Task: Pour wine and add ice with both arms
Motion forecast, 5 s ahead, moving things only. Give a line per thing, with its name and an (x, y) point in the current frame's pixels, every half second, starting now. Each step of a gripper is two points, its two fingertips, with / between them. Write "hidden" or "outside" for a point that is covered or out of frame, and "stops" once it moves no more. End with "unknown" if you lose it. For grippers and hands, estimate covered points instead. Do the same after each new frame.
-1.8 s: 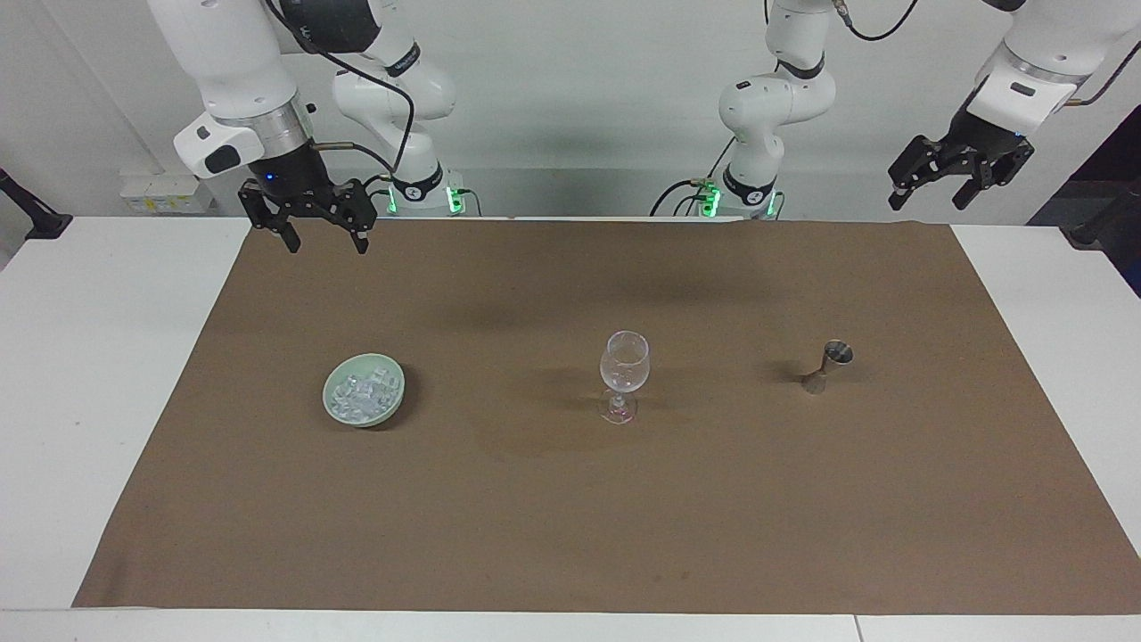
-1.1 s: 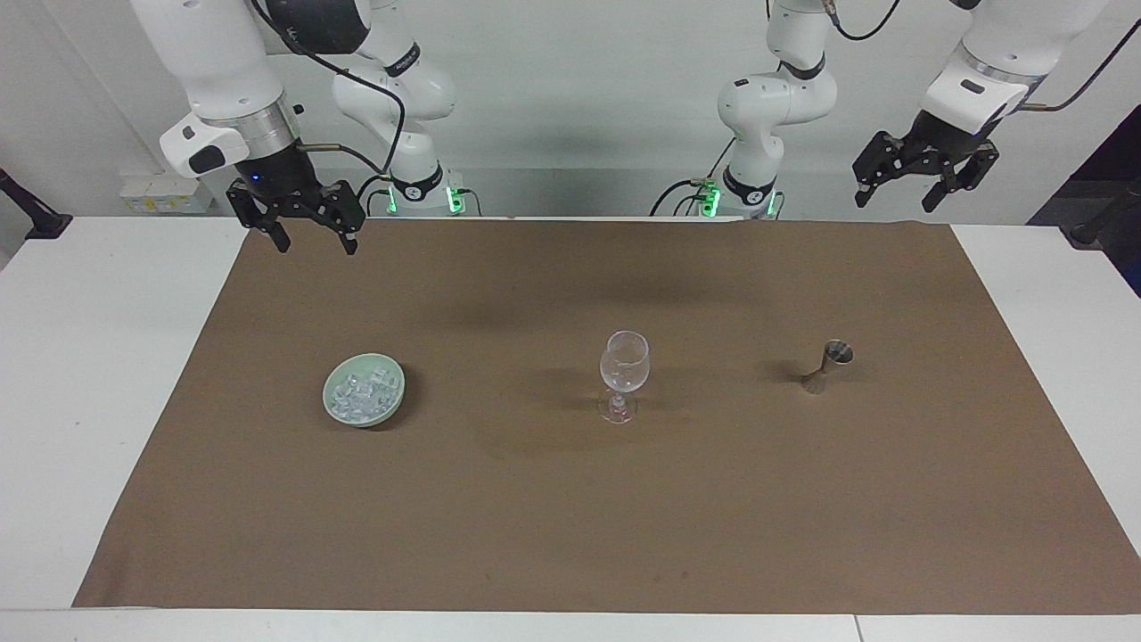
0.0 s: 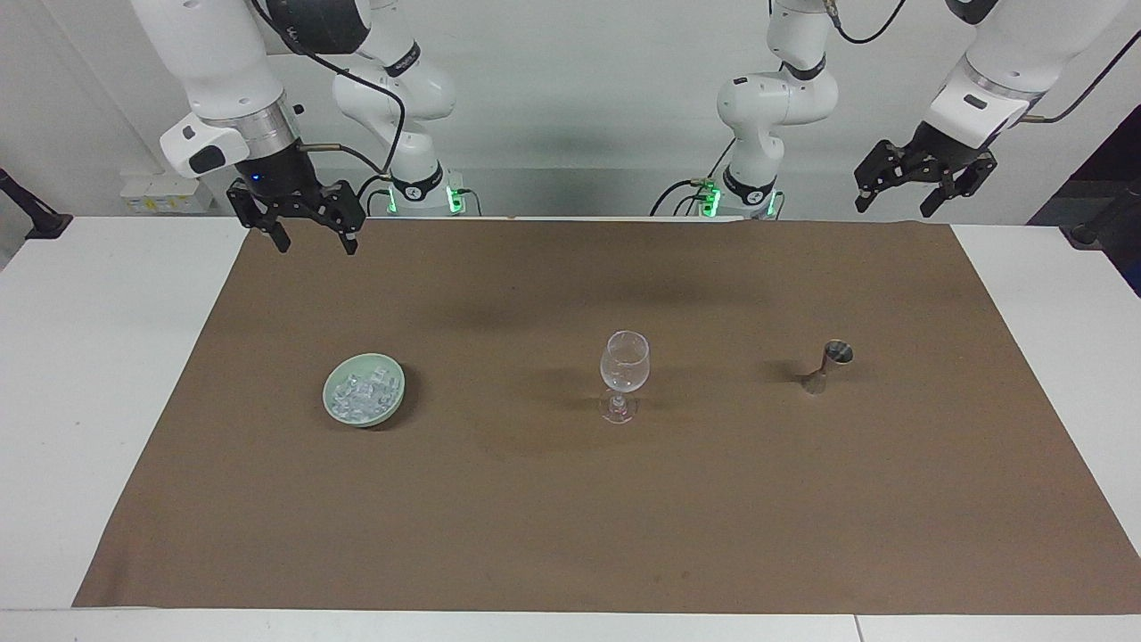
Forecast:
robot's left gripper: (862, 208)/(922, 212) (863, 210)/(920, 211) (853, 226)/(894, 213) (838, 251)/(862, 226) (851, 288)/(852, 252) (872, 320)/(857, 278) (882, 348)/(863, 302) (870, 363)/(851, 317) (859, 381)/(841, 335) (846, 384)/(829, 341) (839, 382)/(823, 341)

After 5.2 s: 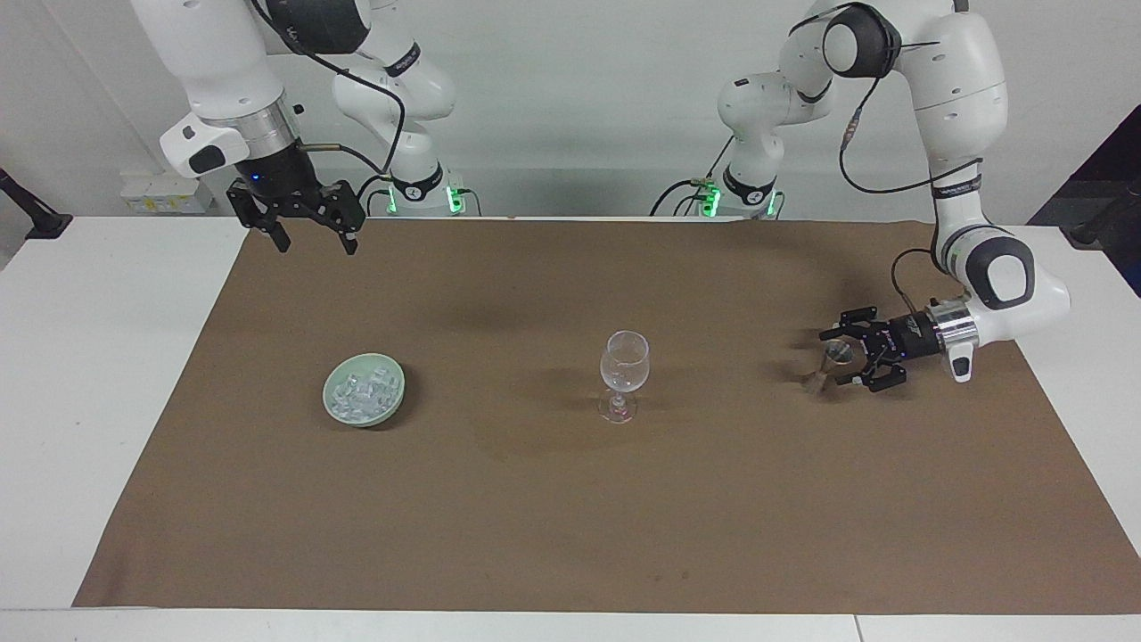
metal jigger: (827, 367) (827, 367) (827, 367) (827, 367) (827, 367) (827, 367) (827, 366) (827, 366) (832, 367) (832, 360) (790, 344)
robot's left gripper: (837, 381)/(821, 341) (837, 384)/(820, 343) (833, 383)/(817, 348) (826, 381)/(815, 354) (824, 380)/(814, 359) (823, 379)/(815, 361) (822, 377)/(816, 365) (822, 377)/(817, 365) (825, 378)/(819, 366) (830, 374)/(824, 361) (791, 359)/(784, 345)

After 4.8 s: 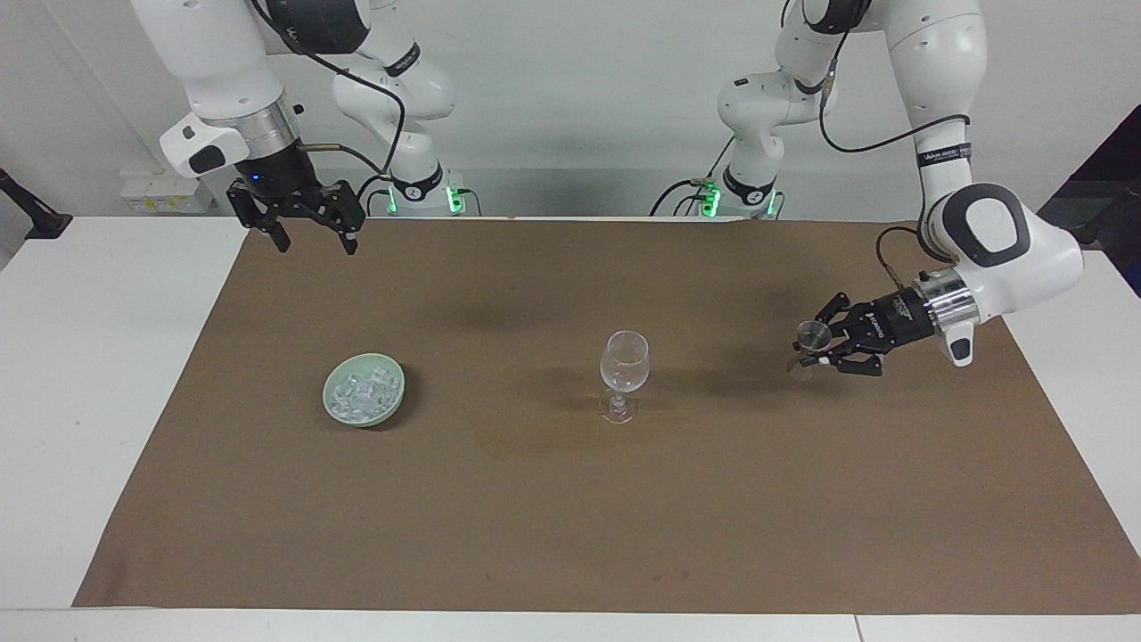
metal jigger: (806, 348) (764, 338) (743, 331) (700, 327) (684, 328) (676, 331) (676, 338) (671, 344) (669, 348) stops
robot's left gripper: (803, 364)/(797, 350) (759, 354)/(753, 340) (742, 346)/(736, 332) (695, 340)/(690, 326) (677, 340)/(673, 326) (671, 344)/(667, 331) (672, 352)/(668, 340) (668, 359)/(665, 348) stops

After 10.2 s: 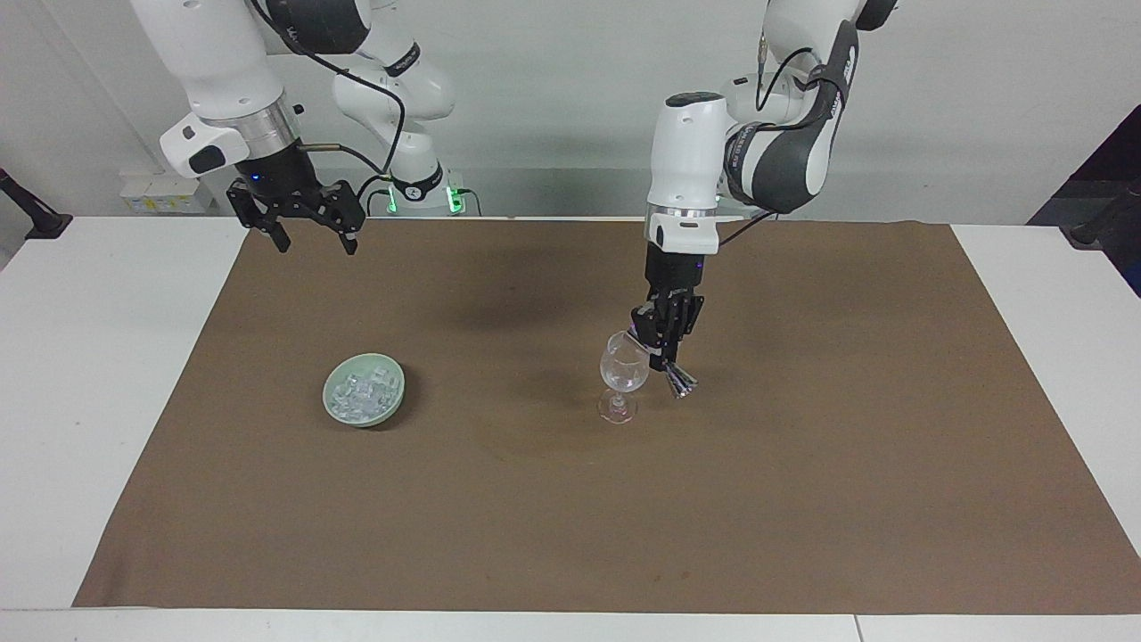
metal jigger: (661, 362) (661, 364) (663, 360) (668, 353) (697, 346) (747, 342) (798, 348) (831, 359) (838, 364) (831, 367) (827, 367)
robot's left gripper: (658, 369)/(667, 365) (658, 370)/(667, 366) (658, 369)/(667, 365) (661, 361)/(666, 354) (691, 363)/(690, 353) (762, 345)/(758, 333) (796, 366)/(790, 354) (828, 371)/(822, 359) (835, 376)/(829, 365) (826, 380)/(820, 369) (824, 381)/(819, 370)
robot's right gripper: (288, 247)/(351, 250) (288, 247)/(351, 250) (288, 247)/(351, 250) (288, 247)/(351, 250) (288, 247)/(351, 250) (288, 247)/(351, 250) (288, 247)/(351, 250) (288, 247)/(351, 250) (288, 247)/(350, 250) (286, 263)/(350, 265) (307, 338)/(365, 338)

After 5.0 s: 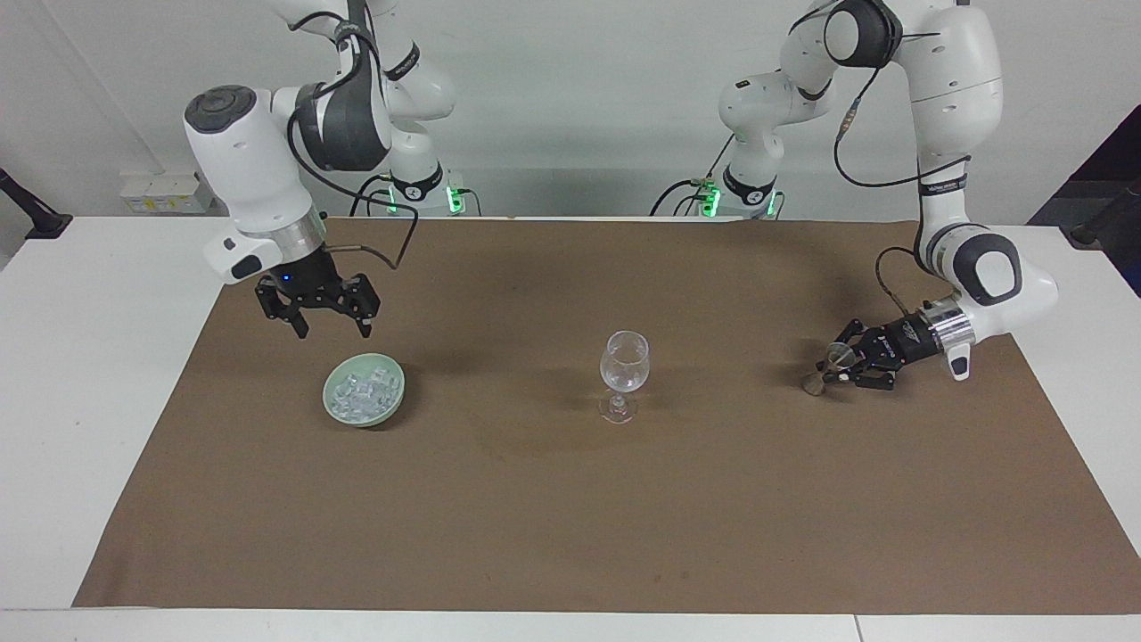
clear ice cube: (364, 387) (364, 387) (364, 387) (364, 387) (364, 387) (362, 386) (353, 376) (342, 340) (377, 295) (446, 273) (512, 271)
robot's left gripper: (824, 381)/(819, 370) (833, 390)/(817, 360) (848, 390)/(828, 350) (900, 378)/(887, 342) (929, 361)/(936, 337) (934, 325)/(964, 316) (899, 273)/(948, 269) (872, 241)/(928, 240) (868, 208)/(927, 204) (863, 205)/(924, 205) (873, 214)/(935, 215)
robot's right gripper: (307, 333)/(365, 333) (316, 374)/(371, 374) (321, 383)/(373, 384) (347, 389)/(393, 387) (348, 390)/(389, 389) (358, 392)/(372, 392) (349, 381)/(363, 381) (331, 344)/(347, 343) (349, 289)/(366, 289) (436, 271)/(453, 270) (532, 276)/(549, 277)

